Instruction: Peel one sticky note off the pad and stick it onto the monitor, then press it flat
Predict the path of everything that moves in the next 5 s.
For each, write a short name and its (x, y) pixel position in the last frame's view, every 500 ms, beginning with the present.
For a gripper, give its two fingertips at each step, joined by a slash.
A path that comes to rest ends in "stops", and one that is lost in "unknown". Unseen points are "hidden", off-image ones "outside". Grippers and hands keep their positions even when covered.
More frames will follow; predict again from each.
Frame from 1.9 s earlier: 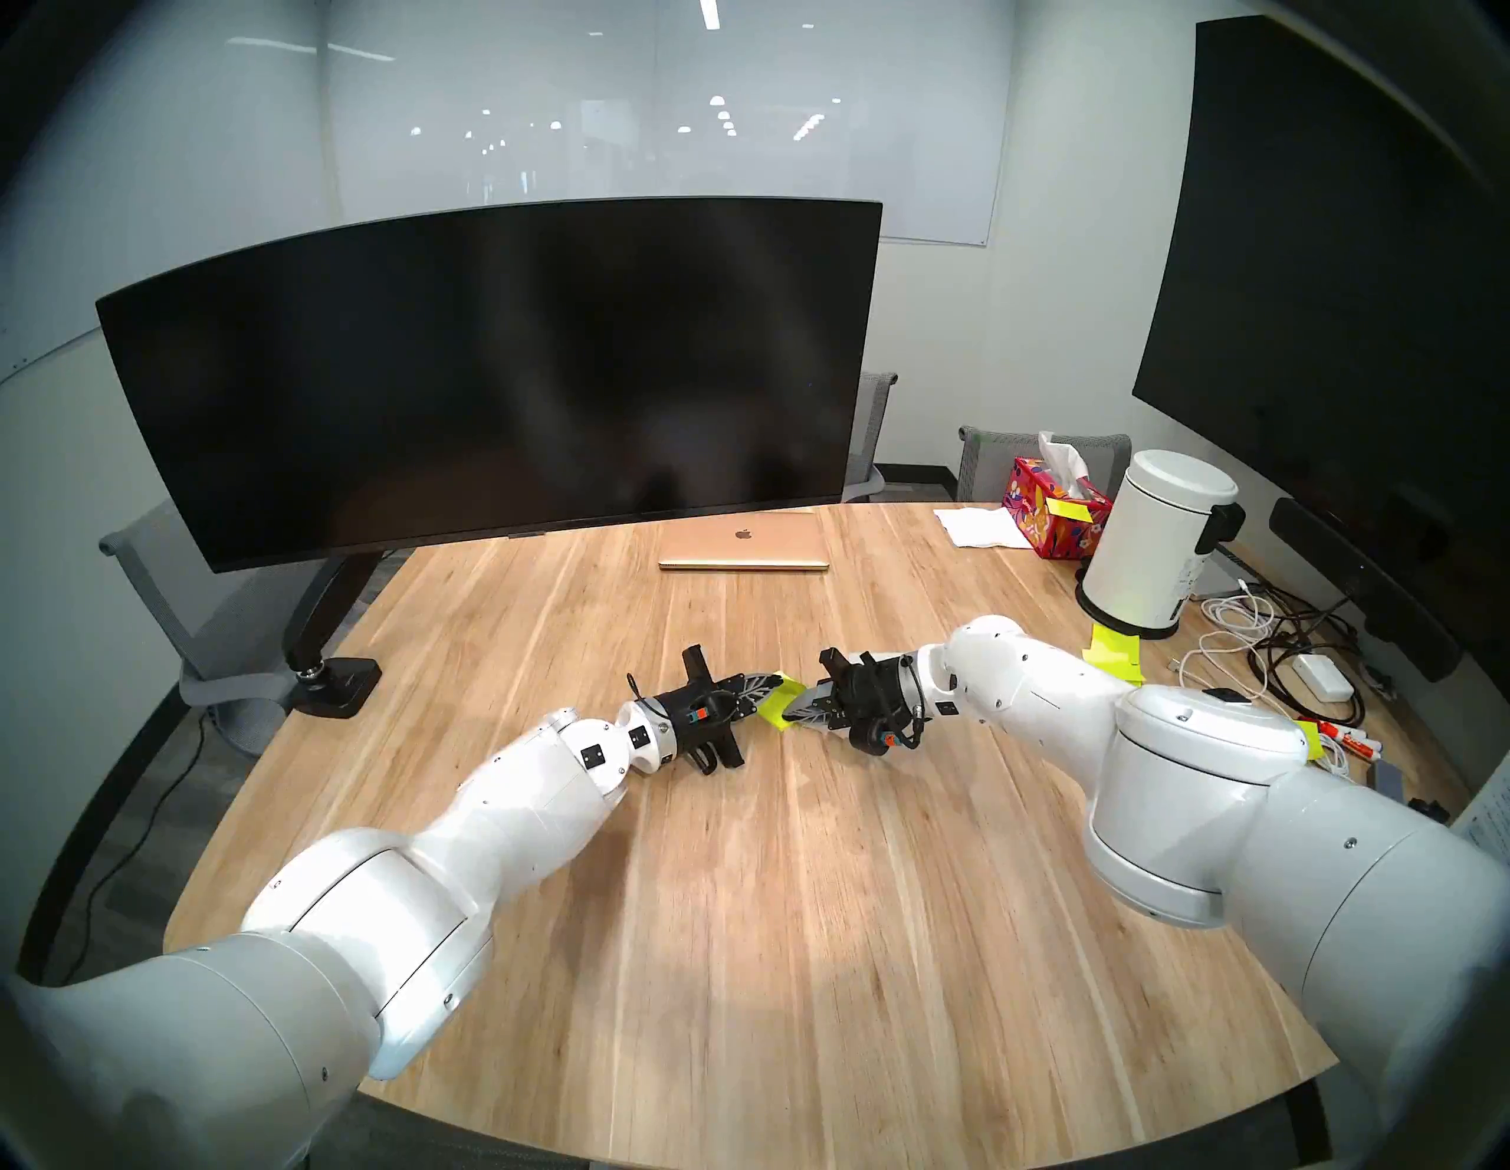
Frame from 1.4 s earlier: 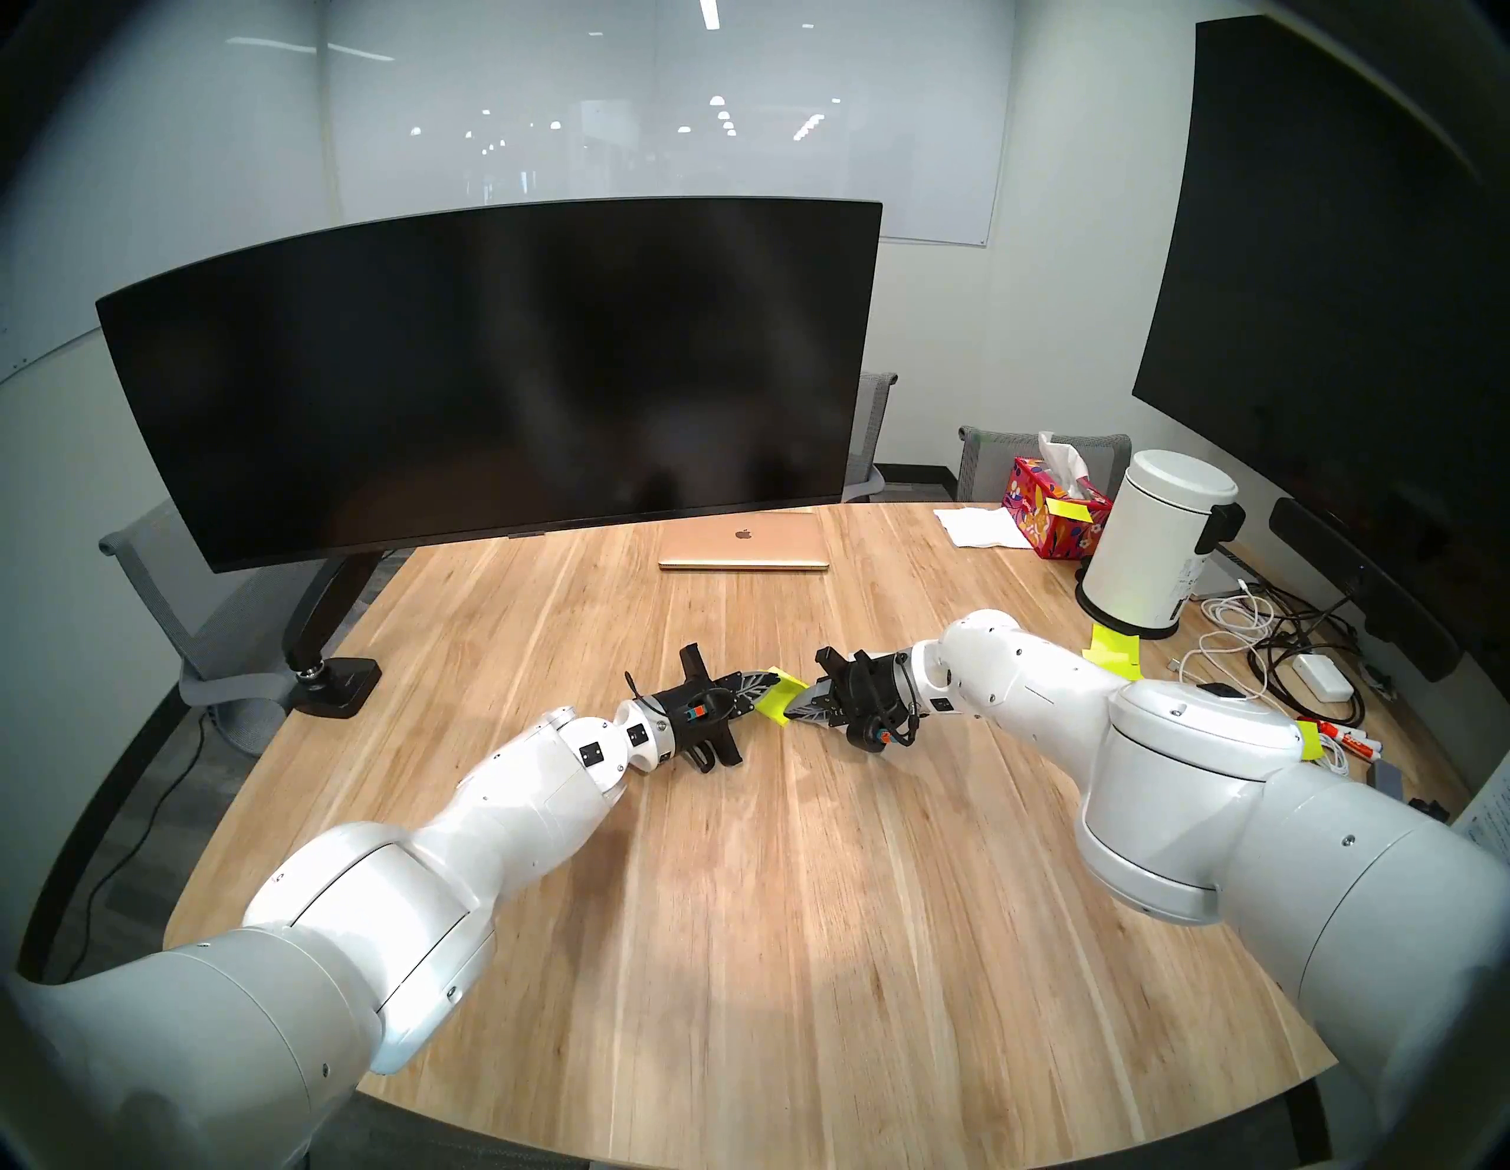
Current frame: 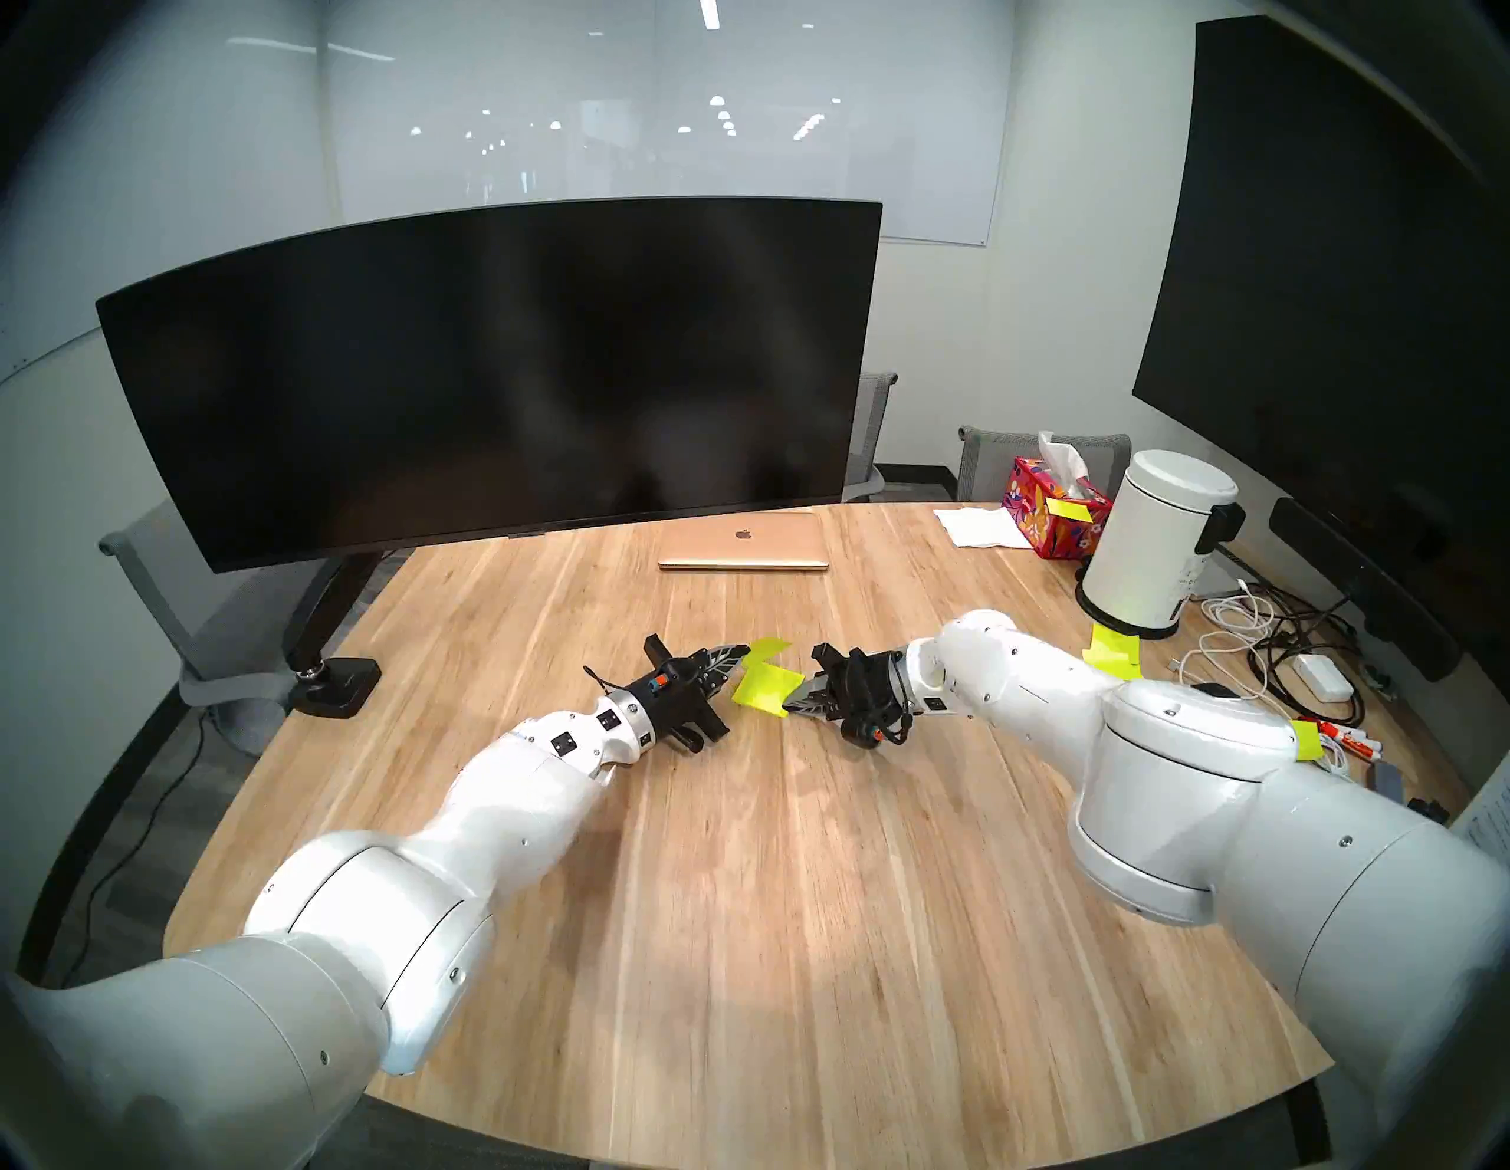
yellow sticky note: (762, 658) (757, 635) (755, 637) (754, 638) (752, 640) (751, 641) (745, 642) (737, 641) (724, 638) (711, 636) (708, 635)
robot's left gripper: (747, 646)/(748, 647) (741, 641)/(743, 643) (743, 642)/(744, 644) (736, 648)/(737, 649) (740, 653)/(741, 655) (731, 653)/(732, 655) (726, 656)/(728, 658) (719, 663)/(721, 665) (714, 674)/(716, 675) (702, 670)/(704, 672) (704, 646)/(706, 647)

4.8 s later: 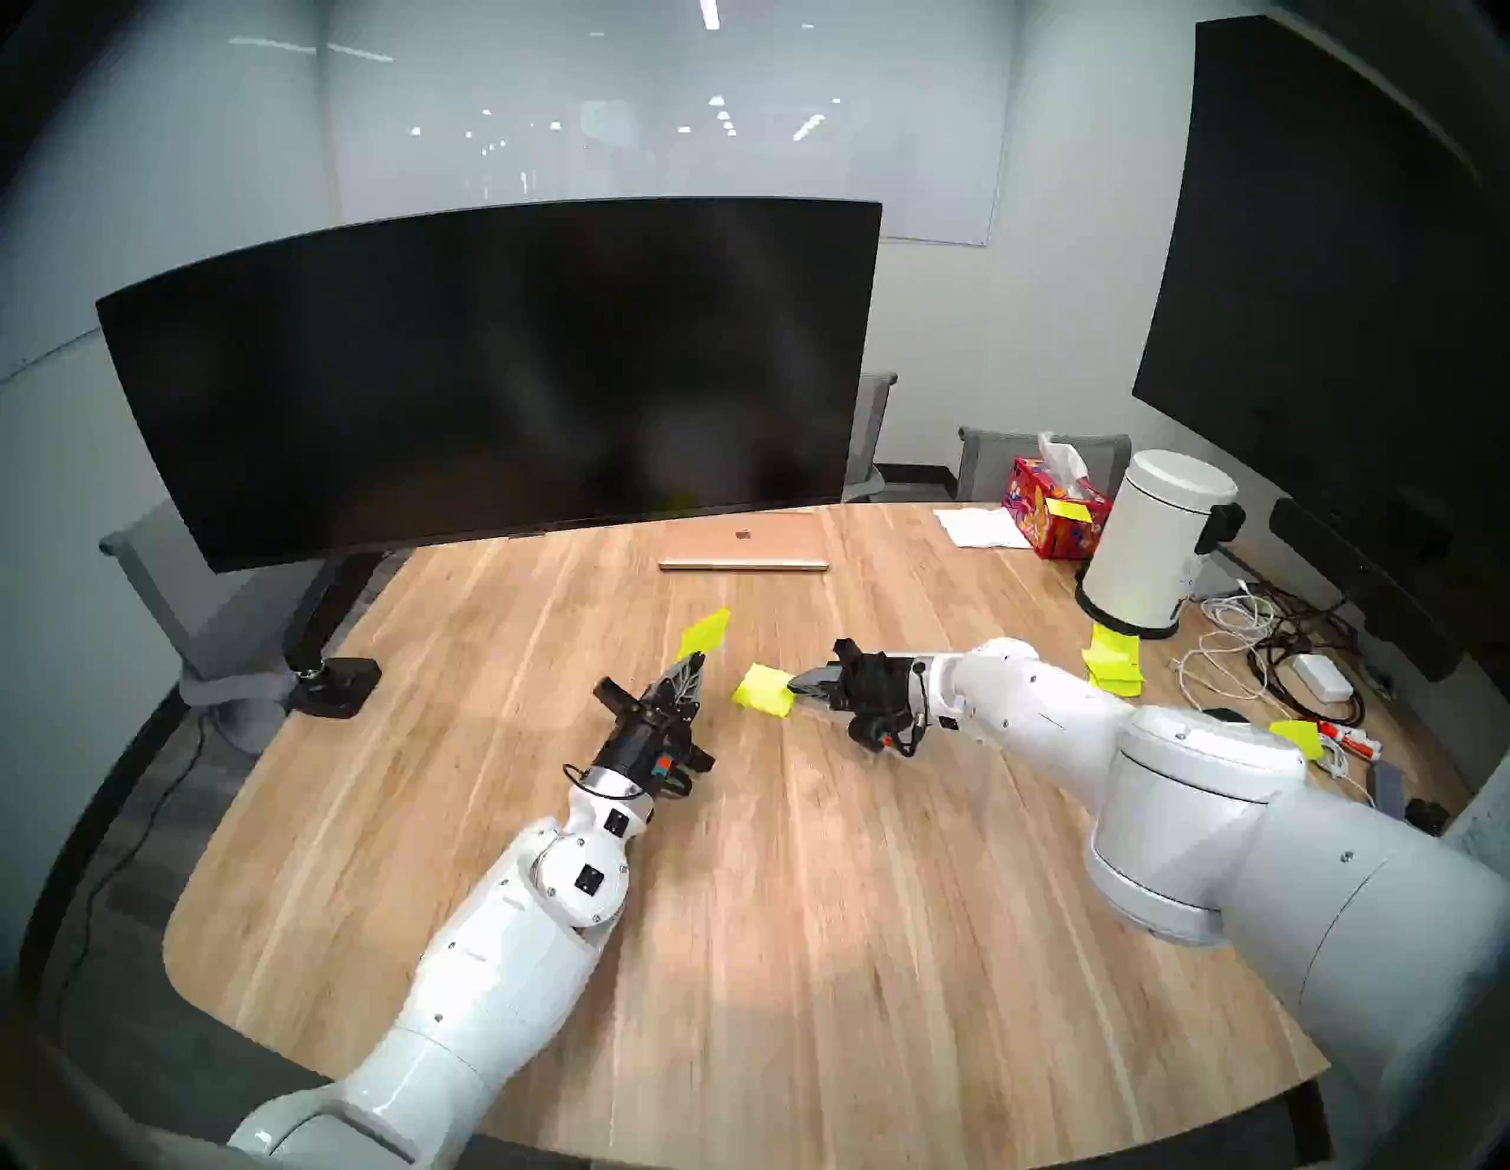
yellow sticky note: (703, 634) (715, 637) (708, 632) (701, 627) (703, 623) (714, 616) (705, 609) (668, 597) (700, 587) (689, 559) (676, 518)
robot's left gripper: (700, 651)/(702, 652) (715, 654)/(717, 656) (708, 651)/(710, 653) (702, 646)/(704, 648) (705, 641)/(707, 643) (720, 635)/(721, 637) (714, 636)/(716, 637) (662, 615)/(664, 616) (707, 599)/(708, 601) (694, 574)/(696, 575) (691, 521)/(693, 522)
robot's right gripper: (789, 681)/(790, 683) (789, 678)/(790, 679) (783, 672)/(784, 673) (793, 652)/(793, 653) (838, 584)/(819, 608) (841, 587)/(822, 611) stops

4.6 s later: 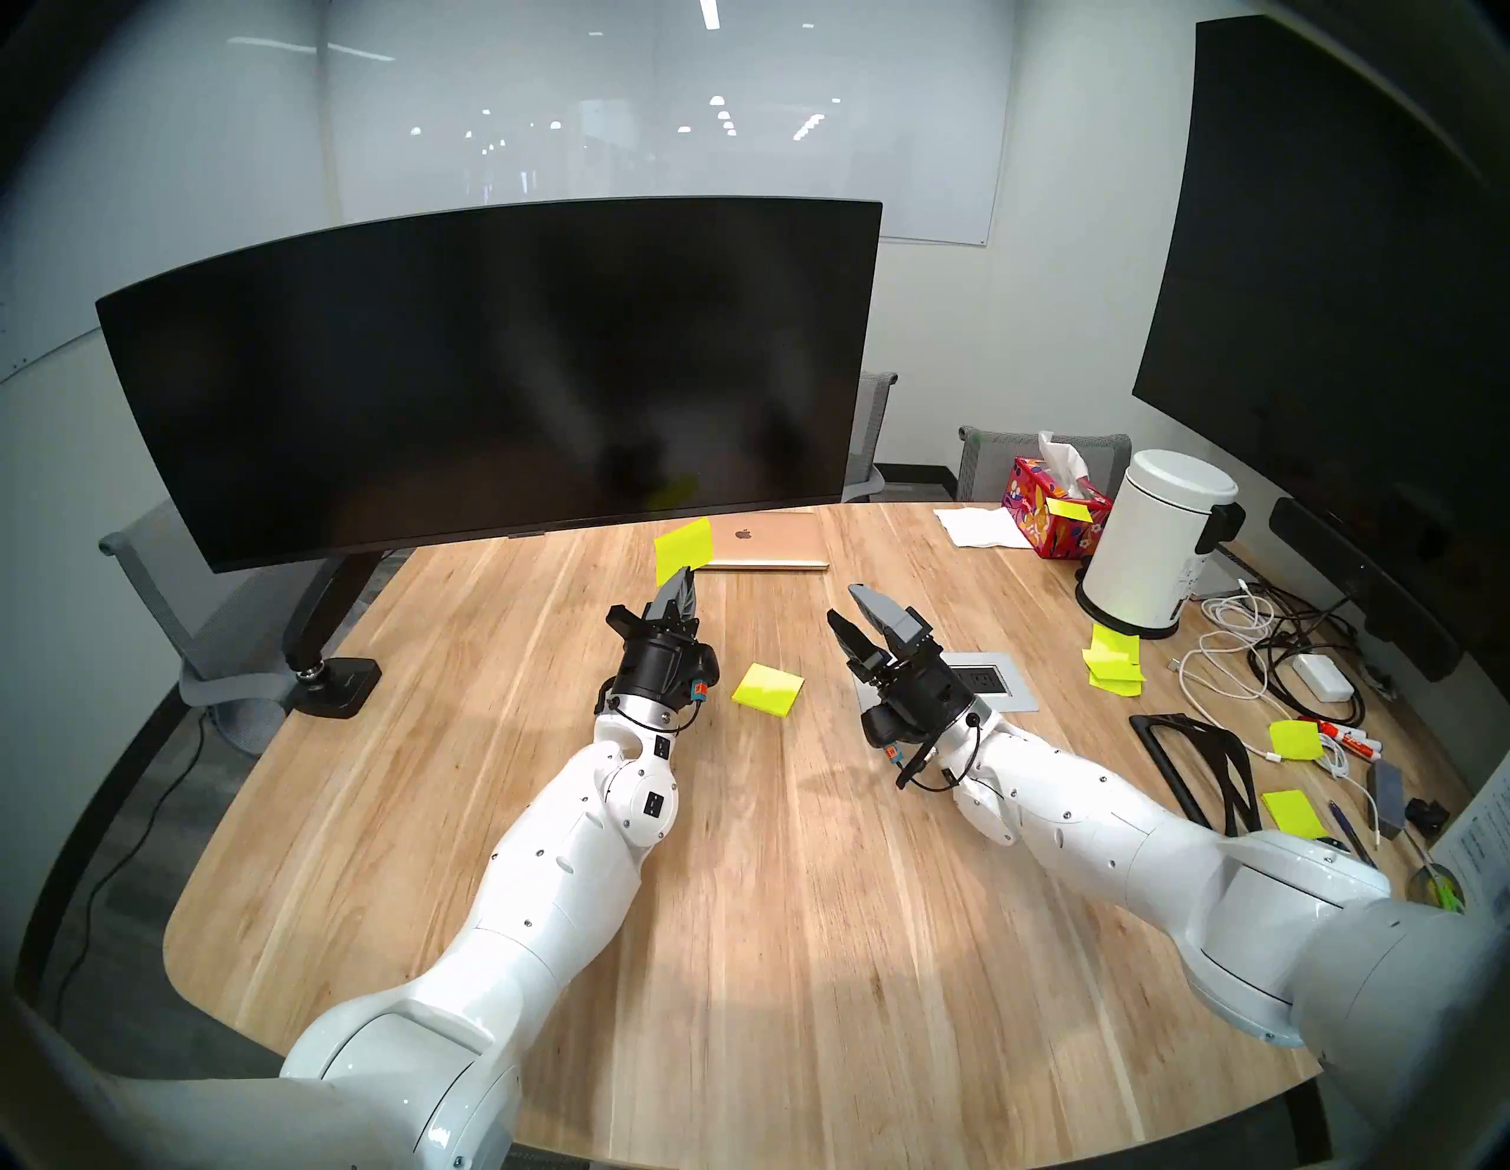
yellow sticky note: (684, 552) (674, 510) (656, 483) (642, 484) stops
robot's left gripper: (689, 565)/(691, 566) (688, 515)/(690, 516) (658, 498)/(659, 499) (651, 501)/(652, 503) (642, 506)/(643, 507) (648, 481)/(649, 483) (649, 495)/(651, 496) (642, 499)/(644, 500) (622, 485)/(673, 522) (656, 503)/(705, 544) (671, 539)/(719, 581)

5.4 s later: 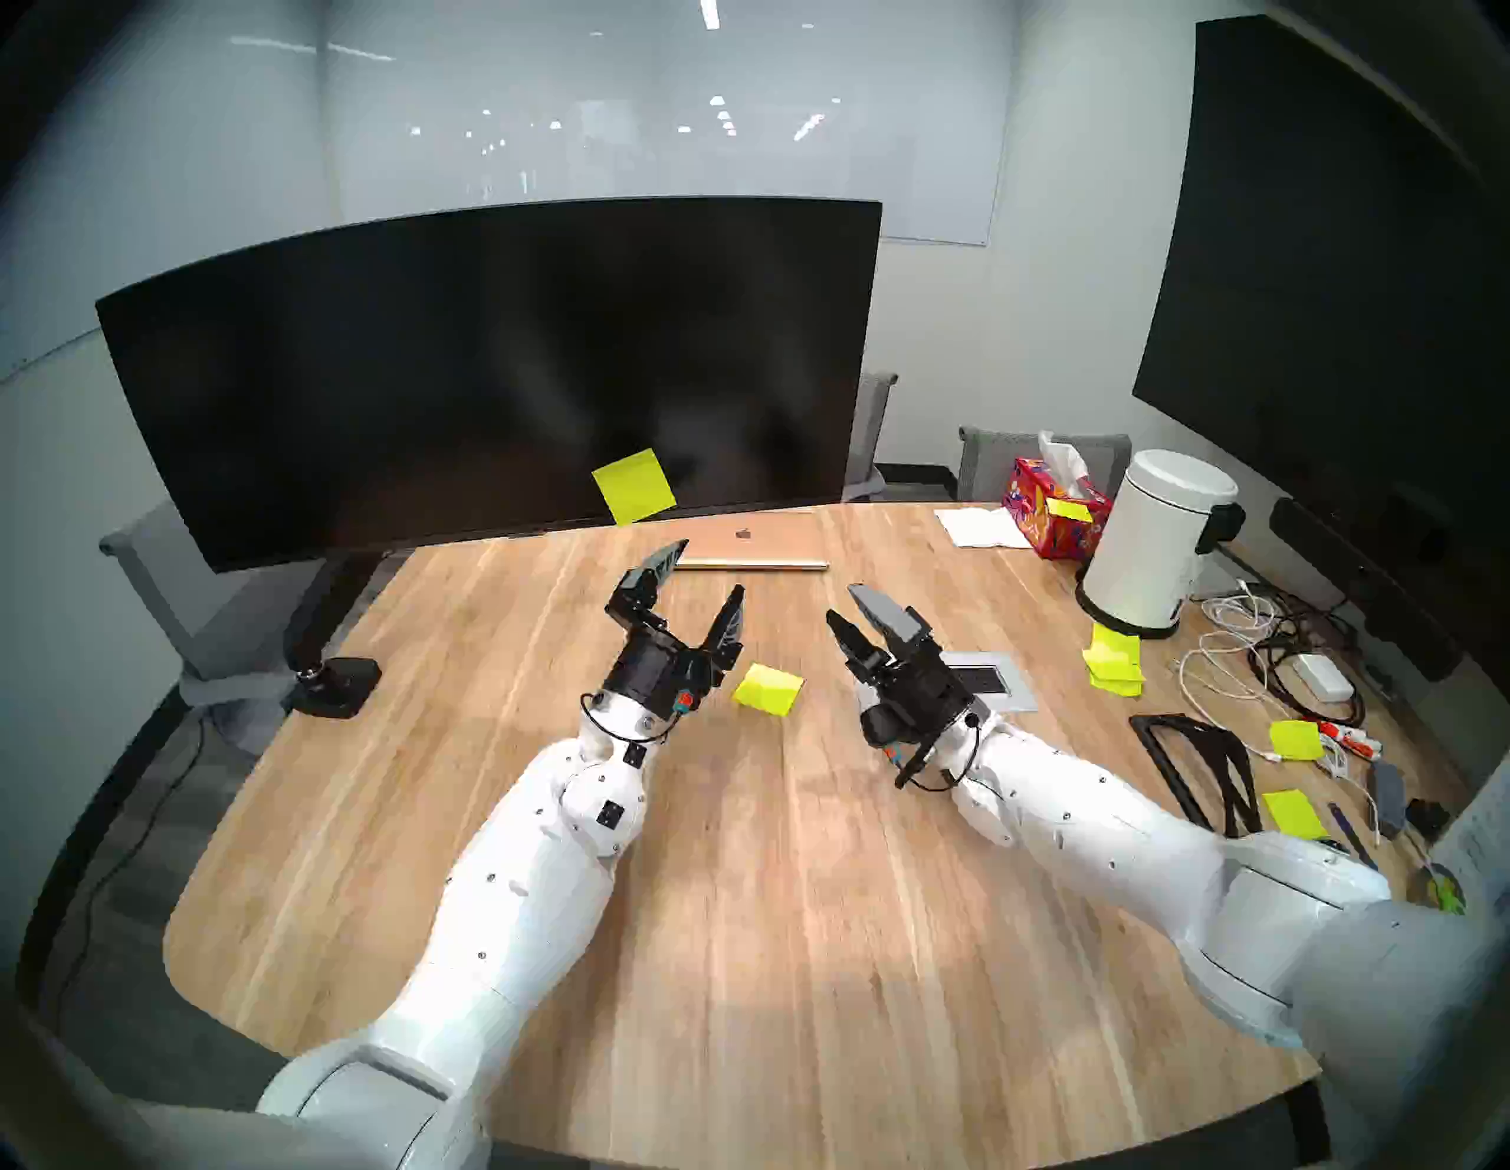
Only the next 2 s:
robot's left gripper: (690, 539)/(740, 583) (719, 555)/(768, 605) stops

